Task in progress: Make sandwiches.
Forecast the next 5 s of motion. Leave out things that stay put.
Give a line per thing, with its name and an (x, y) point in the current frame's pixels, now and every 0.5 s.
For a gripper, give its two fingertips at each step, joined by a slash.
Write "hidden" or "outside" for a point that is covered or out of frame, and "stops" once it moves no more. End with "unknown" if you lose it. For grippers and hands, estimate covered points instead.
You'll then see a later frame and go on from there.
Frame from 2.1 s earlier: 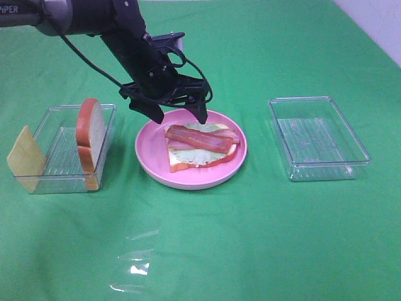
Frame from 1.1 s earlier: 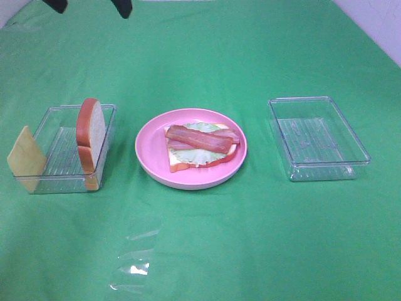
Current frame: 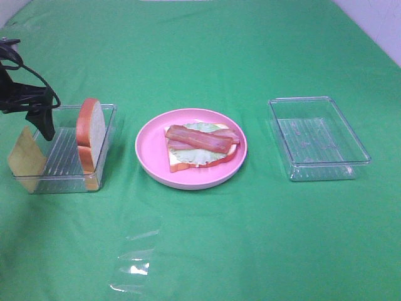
yellow cheese slice: (27, 159) (27, 159) (28, 146) (57, 98) (110, 42) (187, 83) (204, 131) (197, 136) (191, 142) stops
black robot gripper: (0, 139)/(49, 140) (8, 153)/(42, 151) (18, 140)/(32, 139) (51, 91)/(56, 90) (104, 34)/(108, 33) (181, 79)/(186, 77) (199, 125)/(206, 122) (183, 121)/(210, 111) (154, 92)/(208, 77) (89, 66)/(152, 62) (51, 79)/(119, 79)

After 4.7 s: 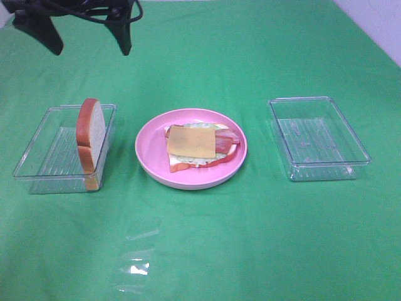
white bread slice: (91, 143) (91, 143) (91, 143) (90, 143) (83, 138) (72, 104) (110, 79) (185, 98) (212, 114) (207, 125) (197, 136)
black robot gripper: (58, 54)/(126, 55) (44, 101)/(112, 101) (59, 123)/(112, 123) (73, 136)/(106, 137) (71, 128)/(91, 131) (61, 92)/(80, 95) (98, 68)/(117, 68) (173, 91)/(190, 87) (198, 109)/(215, 103) (193, 124)/(211, 115) (151, 128)/(202, 119)

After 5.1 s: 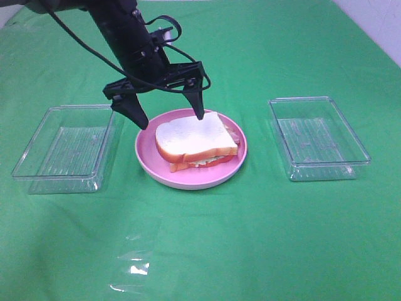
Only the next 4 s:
black robot gripper: (144, 129)/(200, 119) (95, 53)/(158, 56) outside outside outside outside outside outside outside

